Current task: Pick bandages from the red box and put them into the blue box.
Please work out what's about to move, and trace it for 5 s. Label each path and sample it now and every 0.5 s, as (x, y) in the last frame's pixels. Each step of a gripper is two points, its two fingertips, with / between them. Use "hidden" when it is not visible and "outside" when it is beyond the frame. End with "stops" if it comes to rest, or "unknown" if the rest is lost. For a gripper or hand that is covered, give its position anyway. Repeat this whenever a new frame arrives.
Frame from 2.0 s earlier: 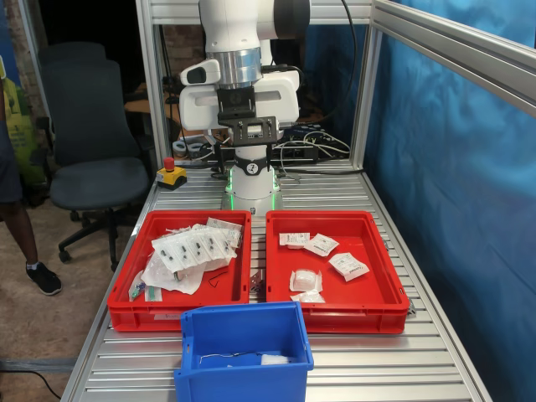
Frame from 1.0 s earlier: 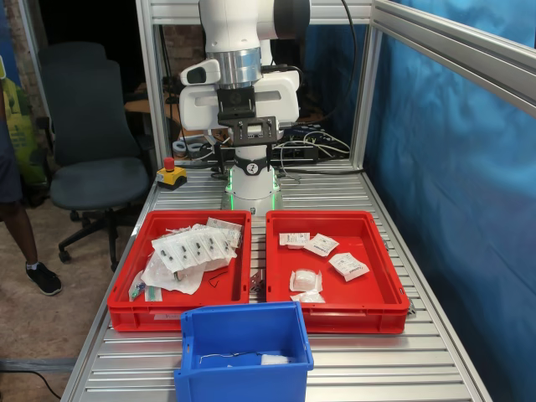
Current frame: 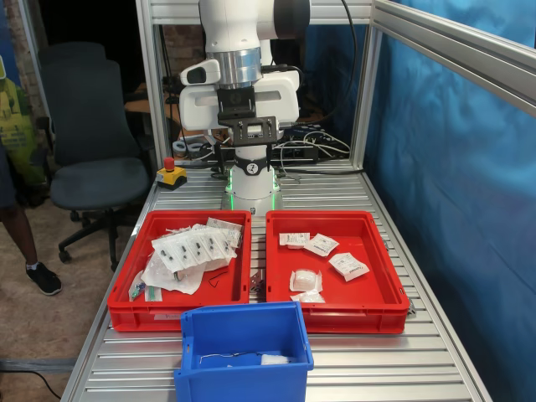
gripper: (222, 166)/(266, 163) (222, 166)/(266, 163) (224, 170)/(267, 167) (242, 202)/(283, 199) (272, 235)/(310, 231) (290, 244)/(324, 239) (303, 257)/(335, 251) (321, 260)/(350, 253) (333, 258)/(359, 250) (335, 266)/(360, 258) (337, 267)/(361, 259)

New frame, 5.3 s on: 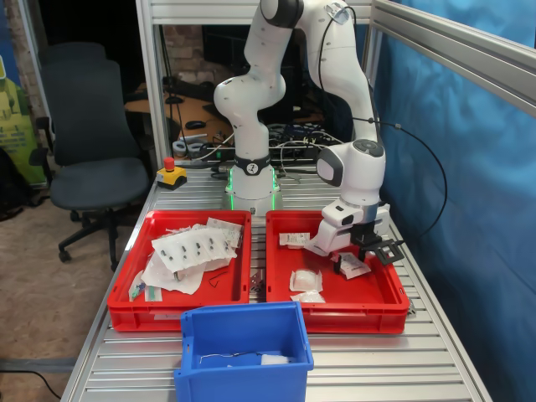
white bandage packet: (349, 266) (349, 264) (344, 263) (327, 256) (295, 218) (257, 195) (236, 214) (237, 243) (238, 272) (231, 315) (220, 368)
gripper: (338, 267)/(362, 259) (343, 266)/(357, 260) (346, 264)/(352, 262) (325, 263)/(330, 262) (296, 216)/(303, 215) (252, 192)/(260, 192) (232, 221)/(241, 222) (239, 254)/(247, 256) (238, 277)/(246, 279) (233, 279)/(243, 282) (222, 273)/(250, 281)

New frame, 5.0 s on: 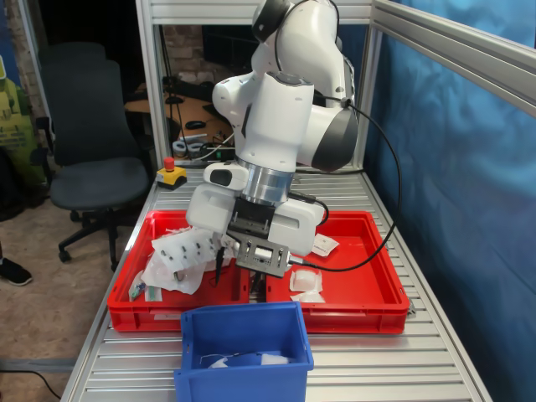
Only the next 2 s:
gripper: (222, 273)/(250, 281) (213, 270)/(260, 284) (217, 257)/(267, 268) (219, 213)/(270, 217) (229, 178)/(276, 178)

